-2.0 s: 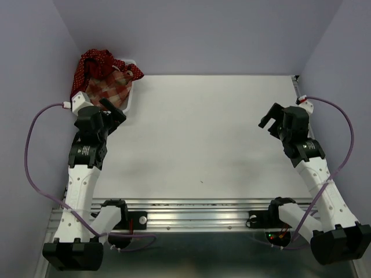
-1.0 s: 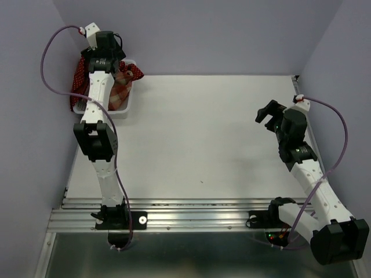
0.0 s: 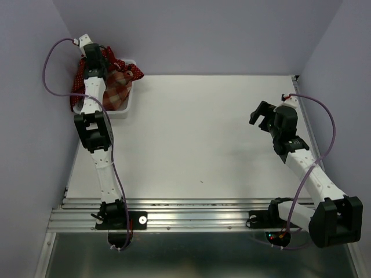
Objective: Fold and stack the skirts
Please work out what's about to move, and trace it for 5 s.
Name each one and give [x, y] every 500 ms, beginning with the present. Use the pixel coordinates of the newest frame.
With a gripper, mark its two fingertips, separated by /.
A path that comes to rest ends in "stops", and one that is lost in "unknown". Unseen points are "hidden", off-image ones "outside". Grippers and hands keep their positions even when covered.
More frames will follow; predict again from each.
red polka-dot skirt: [91, 71] [92, 67] [105, 65] [148, 89] [194, 142] [194, 142] [194, 142] [194, 143] [193, 143] [197, 129] [198, 125]
robot's left gripper: [101, 63]/[101, 63] [72, 13]/[72, 13] outside [162, 19]/[162, 19] [151, 130]/[165, 120] [146, 104]/[163, 96] [186, 100]/[201, 102] [188, 116]/[198, 119] [193, 122]/[193, 122] [186, 88]/[186, 88] [151, 85]/[151, 85]
robot's right gripper: [253, 113]/[271, 119] [249, 114]/[267, 120] [247, 115]/[265, 120] [257, 114]/[275, 122] [256, 122]/[274, 130] [239, 129]/[256, 135] [230, 135]/[248, 141] [227, 137]/[242, 142] [233, 139]/[233, 139] [237, 106]/[237, 106] [251, 87]/[251, 87]

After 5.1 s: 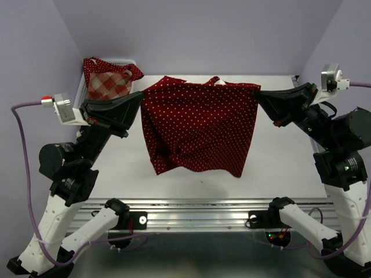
red polka-dot skirt: [199, 125] [202, 150] [205, 155] [205, 155] [205, 155] [204, 157] [200, 165] [198, 166] stops
robot's left gripper: [144, 89]/[144, 89] [162, 91]/[169, 89] [156, 120]/[173, 114] [153, 166]/[171, 160] [160, 161]/[160, 161] [152, 152]/[152, 152] [138, 173]/[151, 158] [141, 137]/[158, 125] [176, 103]/[193, 102] [186, 115]/[197, 116] [190, 122]/[190, 122]
robot's right gripper: [254, 88]/[254, 88] [230, 94]/[241, 97] [232, 107]/[249, 111] [197, 164]/[213, 157] [208, 169]/[212, 167] [210, 166]/[210, 166] [211, 205]/[220, 198] [212, 147]/[231, 145] [232, 119]/[249, 124] [230, 122]/[246, 126] [229, 122]/[245, 125]

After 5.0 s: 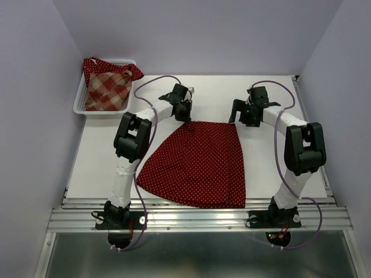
red polka-dot skirt: [198, 167] [197, 165] [197, 164] [197, 135] [197, 106] [205, 142] [200, 135] [201, 121] [201, 116] [204, 115] [207, 116]
robot's left gripper: [190, 122]/[190, 122] [189, 113]/[189, 113] [188, 111]/[188, 111] [180, 97]/[180, 97] [154, 68]/[154, 68] [158, 75]/[158, 75] [185, 88]/[185, 88] [181, 72]/[181, 72] [181, 69]/[181, 69] [174, 68]/[190, 68] [167, 65]/[184, 64]
robot's right gripper: [229, 122]/[245, 125] [226, 122]/[238, 124] [229, 126]/[230, 126] [236, 95]/[236, 95] [255, 73]/[255, 73] [255, 76]/[255, 76] [235, 100]/[235, 100] [233, 86]/[233, 86] [237, 78]/[237, 78] [238, 77]/[247, 77] [238, 84]/[255, 86]

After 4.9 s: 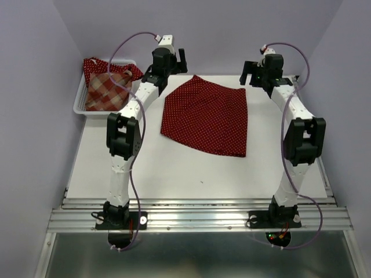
red polka-dot skirt: [207, 116] [207, 116] [207, 117] [209, 118] [211, 119] [210, 119] [209, 120] [209, 120] [209, 119] [205, 117] [200, 126]
robot's left gripper: [168, 64]/[186, 63] [152, 129]/[169, 124] [150, 139]/[165, 131] [162, 136]/[173, 130] [171, 122]/[171, 122] [163, 121]/[170, 120] [151, 124]/[170, 120] [150, 135]/[166, 130] [162, 129]/[162, 129] [147, 111]/[147, 111] [131, 145]/[149, 138]
robot's right gripper: [239, 80]/[256, 81] [200, 138]/[216, 133] [197, 145]/[214, 140] [218, 155]/[237, 154] [220, 155]/[239, 155] [225, 159]/[243, 158] [225, 157]/[243, 156] [243, 144]/[261, 150] [247, 154]/[247, 154] [259, 136]/[259, 136] [252, 151]/[271, 158]

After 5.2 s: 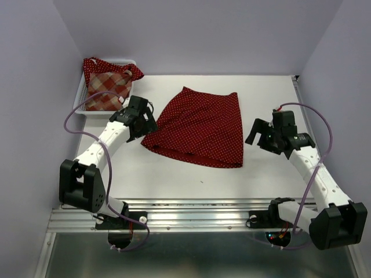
red polka-dot skirt: [198, 129] [198, 129] [199, 129] [207, 133] [213, 138] [213, 138] [214, 138] [216, 139] [213, 141] [208, 145] [206, 146]
robot's left gripper: [135, 138]/[153, 130] [142, 141]/[159, 134] [140, 146]/[158, 139] [141, 144]/[158, 138] [145, 148]/[162, 142] [158, 154]/[168, 150] [159, 154]/[169, 150] [164, 155]/[170, 153] [160, 157]/[160, 157] [154, 168]/[155, 167] [148, 145]/[166, 138]
robot's right gripper: [245, 142]/[263, 148] [226, 157]/[243, 157] [238, 160]/[239, 159] [260, 161]/[265, 163] [246, 153]/[265, 159] [246, 161]/[257, 164] [256, 159]/[257, 159] [260, 167]/[263, 169] [238, 144]/[256, 149] [237, 160]/[255, 166] [235, 134]/[253, 138]

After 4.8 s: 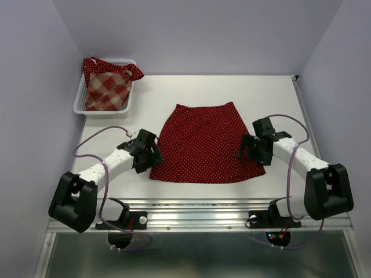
robot's left gripper: [145, 169]/[161, 162] [171, 111]/[188, 106] [182, 109]/[198, 107] [171, 106]/[187, 102] [145, 104]/[163, 99] [94, 144]/[109, 129] [95, 142]/[109, 126] [128, 136]/[143, 125] [152, 139]/[168, 132] [160, 129]/[165, 127] [150, 139]/[150, 139]
robot's right gripper: [239, 158]/[257, 164] [223, 113]/[239, 117] [214, 114]/[229, 117] [215, 113]/[230, 115] [191, 124]/[209, 120] [137, 172]/[153, 160] [146, 169]/[148, 167] [178, 186]/[178, 186] [189, 192]/[189, 192] [189, 192]/[189, 192] [186, 197]/[187, 197]

